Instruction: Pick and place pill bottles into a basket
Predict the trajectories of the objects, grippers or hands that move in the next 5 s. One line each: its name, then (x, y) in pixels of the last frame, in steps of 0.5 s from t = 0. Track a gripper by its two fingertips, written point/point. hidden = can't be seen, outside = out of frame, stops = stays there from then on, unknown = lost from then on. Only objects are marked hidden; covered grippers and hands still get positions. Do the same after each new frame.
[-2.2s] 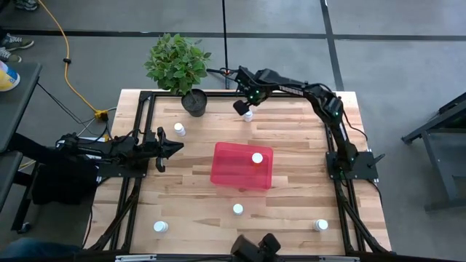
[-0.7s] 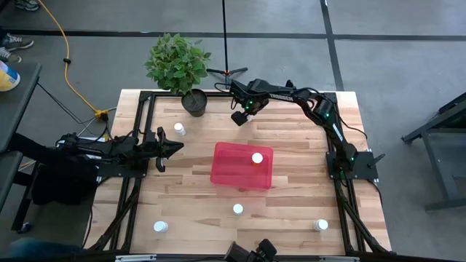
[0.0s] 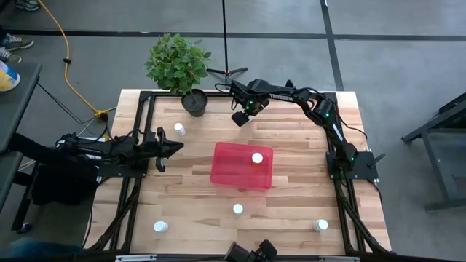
robot's right gripper: (244, 121)/(251, 115) (245, 120)/(250, 116) (243, 119)/(251, 113) (243, 118)/(249, 114) (244, 118)/(250, 114) (246, 121)/(251, 117) (246, 118)/(250, 114) (240, 115)/(244, 110) (237, 129)/(241, 124) (236, 142)/(239, 136) (235, 150)/(237, 143)

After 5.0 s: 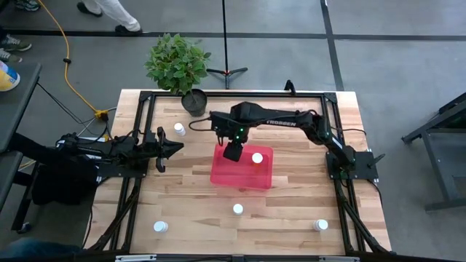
robot's right gripper: (235, 150)/(237, 143) (232, 154)/(235, 147) (235, 159)/(237, 152) (236, 162)/(238, 156) (233, 162)/(235, 155) (232, 163)/(234, 156) (232, 165)/(234, 157) (232, 165)/(234, 155) (230, 161)/(233, 151) (228, 151)/(231, 141) (236, 149)/(238, 138)

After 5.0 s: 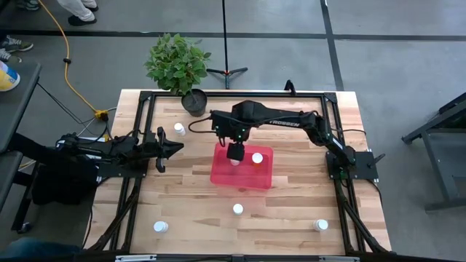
robot's right gripper: (236, 149)/(238, 138) (244, 156)/(244, 145) (229, 156)/(231, 146) (227, 168)/(229, 160) (268, 177)/(269, 169) (308, 210)/(307, 202) (316, 216)/(315, 209) (319, 225)/(317, 211) (325, 234)/(322, 220) stops

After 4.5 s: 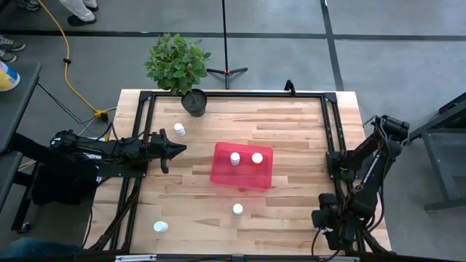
white pill bottle: (321, 228) hidden hidden hidden hidden hidden hidden hidden hidden (272, 195) (266, 192)
robot's right gripper: (324, 235)/(321, 220) (323, 236)/(320, 222) (323, 236)/(320, 222) (324, 235)/(322, 225) (325, 236)/(324, 227) (321, 234)/(320, 226) (317, 232)/(317, 224) (308, 224)/(307, 215) (295, 212)/(294, 204) (281, 202)/(280, 194) (268, 196)/(267, 188)

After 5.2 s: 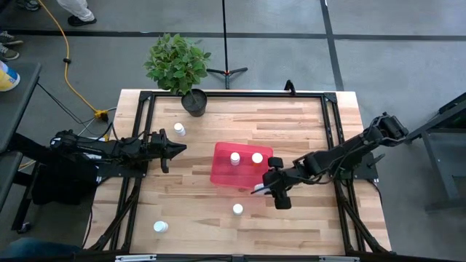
white pill bottle: (262, 189) (254, 171) (250, 167) (257, 172) hidden hidden hidden hidden hidden hidden hidden
robot's right gripper: (264, 193)/(263, 185) (255, 176)/(255, 169) (250, 171)/(252, 164) (257, 175)/(260, 168) (260, 179)/(264, 173) (253, 175)/(257, 170) (242, 168)/(247, 163) (248, 174)/(252, 169) (256, 178)/(260, 172) (259, 184)/(263, 179) (257, 185)/(261, 179)

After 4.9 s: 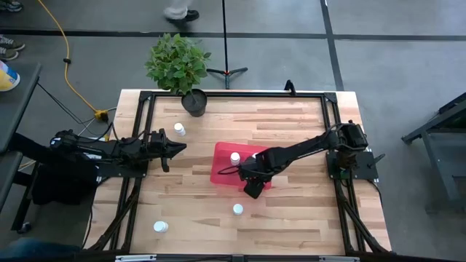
robot's right gripper: (256, 184)/(260, 178) (257, 185)/(261, 179) (256, 186)/(263, 177) (255, 185)/(262, 176) (253, 182)/(260, 173) (240, 175)/(247, 165) (230, 191)/(229, 177) (238, 210)/(231, 195) (236, 217)/(229, 203) stops

